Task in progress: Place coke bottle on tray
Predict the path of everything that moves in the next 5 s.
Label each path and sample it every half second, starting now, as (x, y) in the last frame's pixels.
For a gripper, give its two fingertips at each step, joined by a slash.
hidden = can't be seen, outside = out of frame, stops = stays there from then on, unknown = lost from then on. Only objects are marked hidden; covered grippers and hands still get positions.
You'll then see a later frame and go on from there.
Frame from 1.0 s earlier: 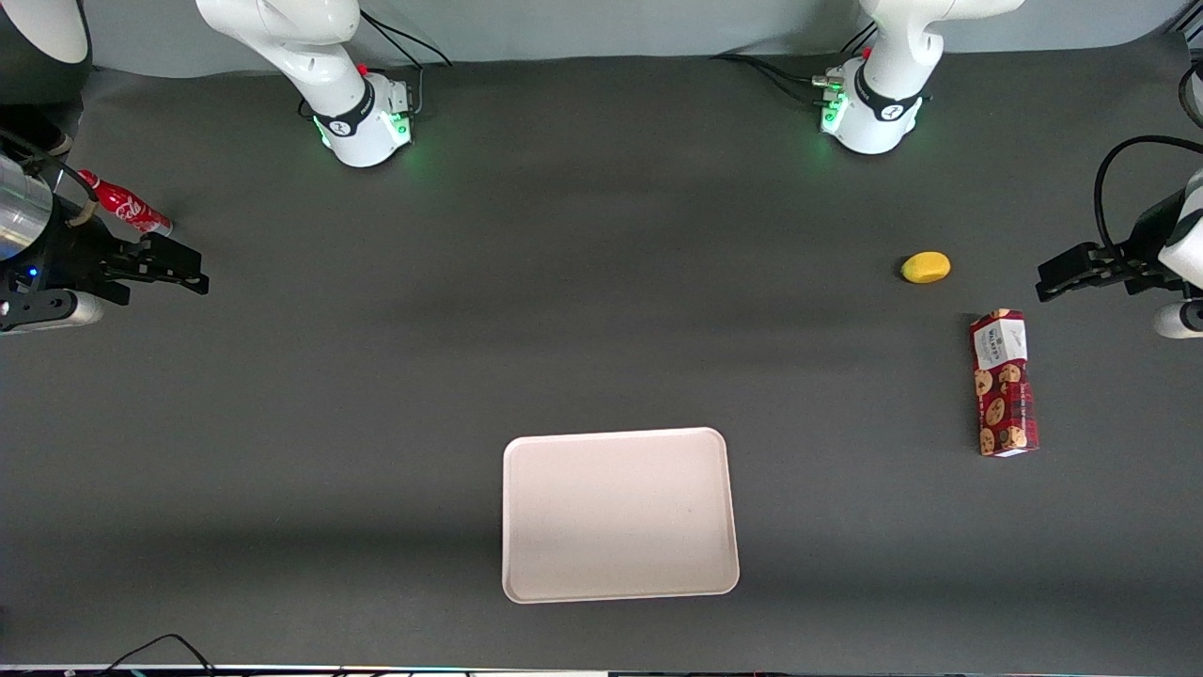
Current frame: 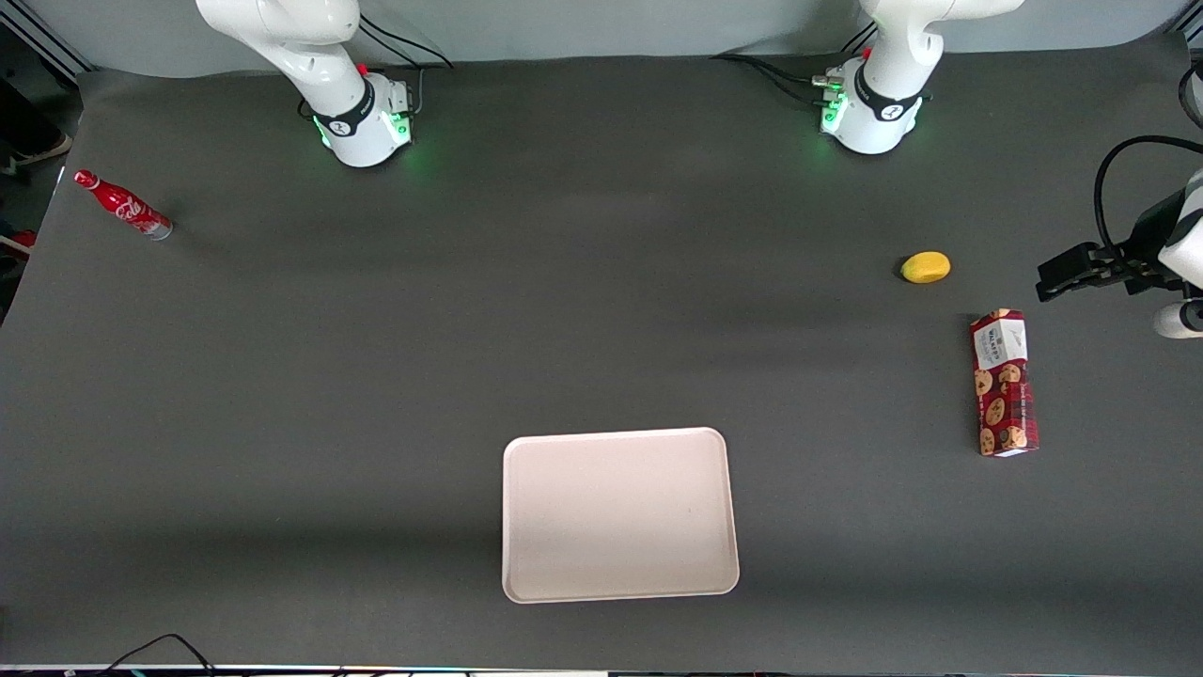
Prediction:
red coke bottle: (126, 205) (126, 205) (126, 205) (126, 205) (126, 205) (126, 205) (126, 205) (128, 205) (118, 212) (78, 222) (118, 243)
gripper: outside/(35, 187) outside/(47, 166) (62, 181)/(105, 167) (46, 163)/(91, 149) (58, 174)/(102, 159) (67, 178)/(102, 166) (78, 181)/(97, 174) (80, 181)/(95, 175) (82, 188)/(97, 181) (8, 199)/(27, 190) outside/(8, 166)

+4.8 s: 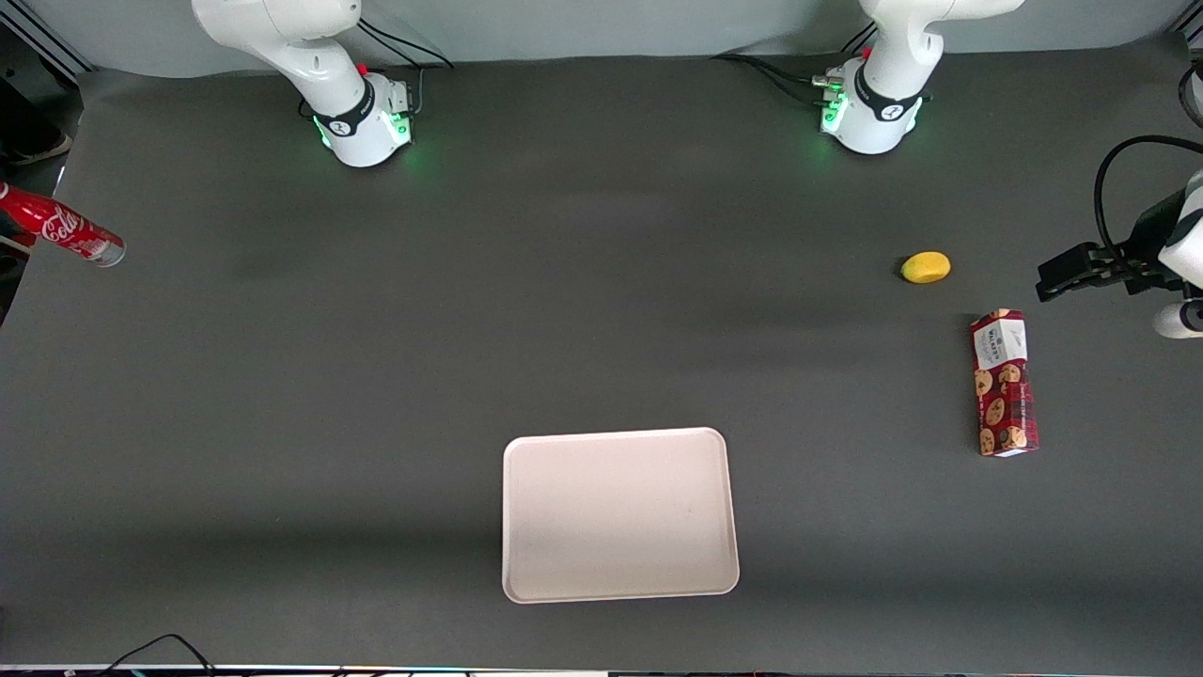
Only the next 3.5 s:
red coke bottle: (56, 224) (195, 267) (335, 310) (428, 387) (503, 464) (524, 478) stops
gripper: outside/(4, 179) (25, 164)/(52, 151) (263, 261)/(288, 250) (425, 388)/(446, 382) (471, 458)/(490, 453) (493, 466)/(513, 461) (480, 469)/(532, 457) (379, 364)/(452, 355)

